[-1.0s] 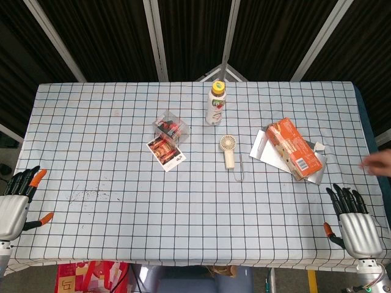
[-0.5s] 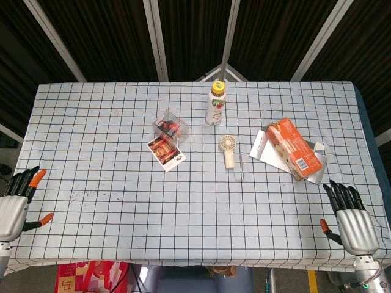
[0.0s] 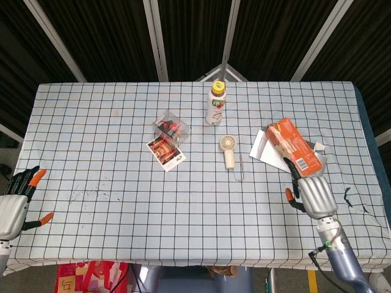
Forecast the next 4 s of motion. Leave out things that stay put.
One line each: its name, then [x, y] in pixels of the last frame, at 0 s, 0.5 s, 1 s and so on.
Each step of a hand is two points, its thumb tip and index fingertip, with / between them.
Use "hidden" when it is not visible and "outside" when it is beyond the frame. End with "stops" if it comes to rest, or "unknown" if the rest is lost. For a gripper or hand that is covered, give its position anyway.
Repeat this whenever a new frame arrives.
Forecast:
right robot hand: [287, 189]/[285, 158] [240, 173]/[231, 151] [234, 172]/[227, 150] [234, 171]/[227, 150] [235, 172]/[229, 151] [235, 173]/[229, 152] [236, 174]/[229, 152] [236, 163]/[229, 139] [281, 189]/[276, 158]

